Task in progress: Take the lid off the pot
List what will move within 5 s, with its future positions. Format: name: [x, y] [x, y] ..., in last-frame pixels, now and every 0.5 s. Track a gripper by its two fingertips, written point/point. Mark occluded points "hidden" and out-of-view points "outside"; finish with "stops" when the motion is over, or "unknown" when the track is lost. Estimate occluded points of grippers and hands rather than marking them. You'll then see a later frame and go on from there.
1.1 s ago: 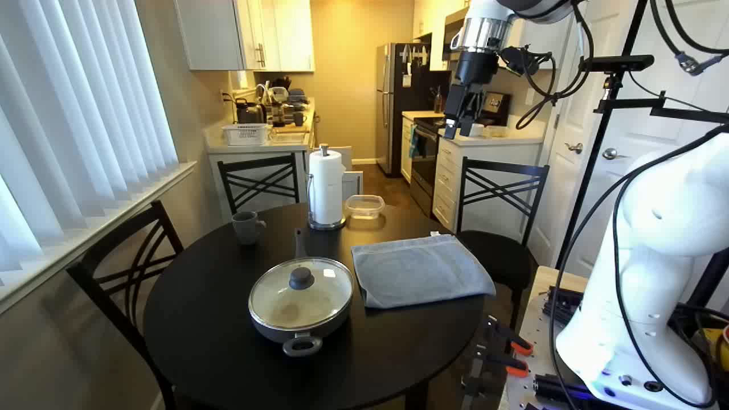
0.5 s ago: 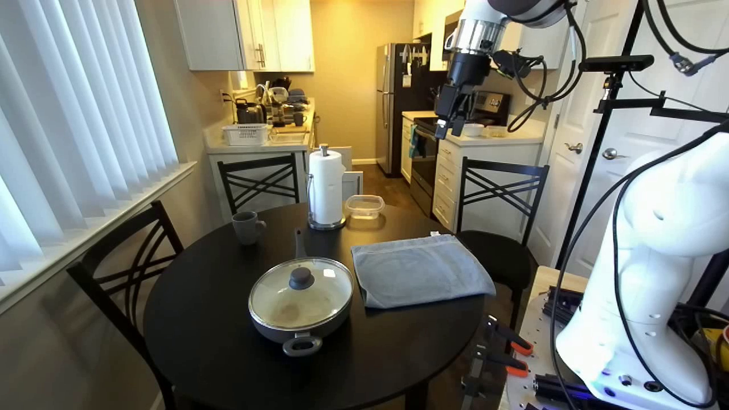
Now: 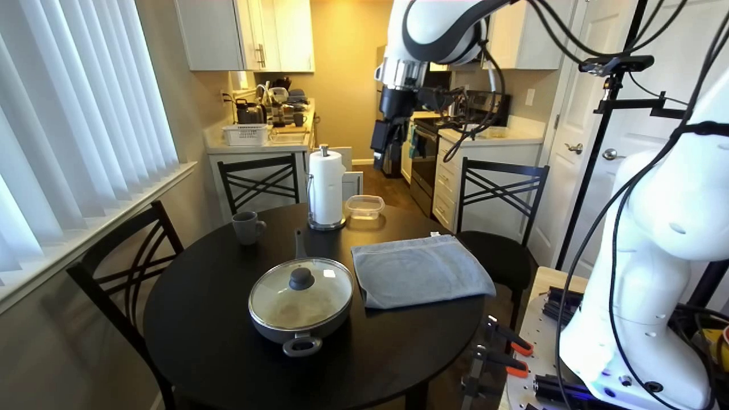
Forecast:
gripper: [394, 160]/[379, 168] [352, 172]/[343, 189] [340, 169]/[333, 187] [337, 173]/[330, 191] [311, 217]/[305, 234] [305, 232]/[302, 250] [304, 260]/[303, 278] [299, 265]/[298, 283] stops

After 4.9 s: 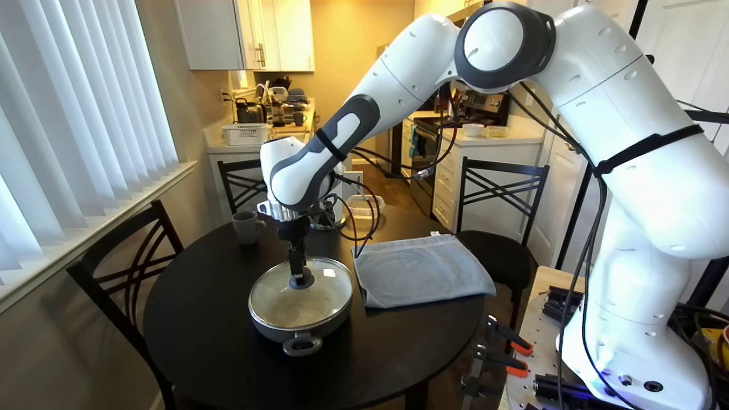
glass lid with knob: [301, 292] [301, 292] [300, 292] [301, 282] [315, 274] [346, 268] [378, 262] [391, 266] [403, 270] [406, 275] [406, 280]
gripper: [303, 266]/[302, 283] [304, 272]/[303, 285] [303, 272]/[302, 283] [301, 268]/[300, 280] [312, 251]/[310, 262] [347, 241]/[342, 251] [385, 248]/[375, 254] [403, 253]/[391, 258] [413, 256]/[400, 261] [413, 262]/[397, 268] [403, 254]/[380, 264]

